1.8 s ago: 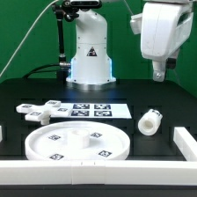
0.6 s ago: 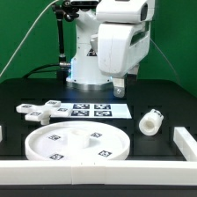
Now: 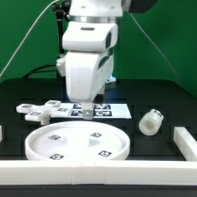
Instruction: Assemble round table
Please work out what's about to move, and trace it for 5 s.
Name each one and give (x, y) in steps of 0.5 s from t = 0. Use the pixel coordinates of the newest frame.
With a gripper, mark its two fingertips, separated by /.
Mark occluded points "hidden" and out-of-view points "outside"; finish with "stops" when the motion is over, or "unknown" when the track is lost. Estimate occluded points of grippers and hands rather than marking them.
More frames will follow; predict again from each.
white round tabletop: (78, 144) (78, 144) (78, 144) (78, 144) (77, 145) (92, 145) (113, 146) (122, 146) (129, 146) stops
gripper: (89, 117)/(97, 105) (78, 128)/(86, 115) (75, 141)/(83, 126) (71, 147)/(79, 132) (72, 145)/(78, 135) (79, 146)/(85, 136) (107, 147)/(111, 136) (123, 146)/(126, 135) (125, 146)/(128, 135) (123, 136)/(129, 120) (118, 110)/(131, 99)

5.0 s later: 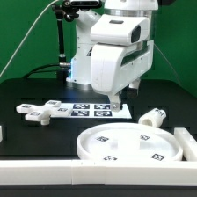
white cylindrical table leg: (152, 119) (152, 119) (152, 119) (152, 119) (152, 119) (152, 119) (152, 119) (152, 119) (152, 119) (152, 119) (149, 116)
gripper: (118, 110)/(131, 99) (116, 110)/(132, 99) (112, 107)/(142, 103) (113, 106)/(146, 105) (126, 109)/(155, 112) (124, 109)/(151, 113) (129, 112)/(154, 117) (131, 113)/(157, 119) (135, 116)/(162, 122) (141, 119)/(163, 124) (143, 120)/(160, 124)

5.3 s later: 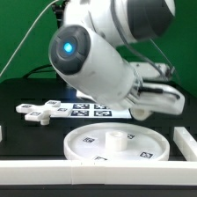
white cylindrical table leg: (144, 109) (146, 100) (140, 96) (140, 90) (134, 90) (127, 96) (122, 101) (119, 107) (116, 112) (116, 115) (117, 118)
gripper: (137, 110)/(154, 113) (139, 101)/(157, 102) (128, 93)/(149, 89) (130, 94)/(152, 91) (123, 86)/(147, 82) (113, 89)/(137, 87) (111, 92)/(133, 90) (108, 101)/(130, 100) (104, 104)/(126, 103) (104, 112)/(127, 111) (106, 113)/(127, 112)

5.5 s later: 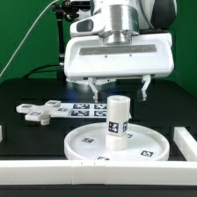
white round tabletop: (117, 146) (117, 146) (117, 146) (117, 146) (117, 146) (117, 146) (117, 146) (116, 146) (121, 146) (130, 146) (130, 146)
white cylindrical table leg: (118, 120) (118, 120) (119, 119) (119, 119) (118, 120) (119, 120) (118, 120) (117, 120) (121, 121) (129, 121) (129, 121)
gripper: (102, 103)/(137, 102) (104, 99)/(140, 97) (103, 104)/(138, 101) (110, 105)/(145, 101) (111, 105)/(145, 102) (112, 107)/(143, 103) (104, 109)/(134, 105) (106, 108)/(125, 105) (106, 108)/(126, 105) (118, 108)/(140, 107) (123, 106)/(140, 108)

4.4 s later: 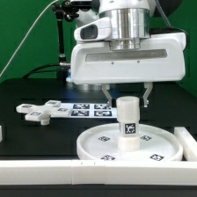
gripper: (117, 108)/(139, 107) (122, 107)/(139, 108) (127, 106)/(140, 109) (136, 106)/(135, 110) (140, 106)/(131, 111) (140, 101)/(138, 110) (129, 101)/(143, 108) (122, 100)/(149, 104) (117, 103)/(151, 102) (116, 103)/(151, 99) (119, 106)/(147, 100)

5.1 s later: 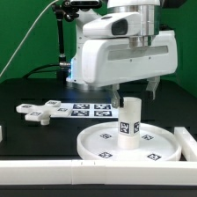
gripper: (121, 107)/(146, 101) (122, 108)/(139, 101) (131, 110)/(132, 103) (134, 113)/(124, 105) (132, 112)/(127, 106) (128, 111)/(131, 107) (127, 110)/(143, 107) (123, 109)/(143, 108) (120, 109)/(142, 109) (120, 108)/(140, 110) (125, 107)/(137, 110)

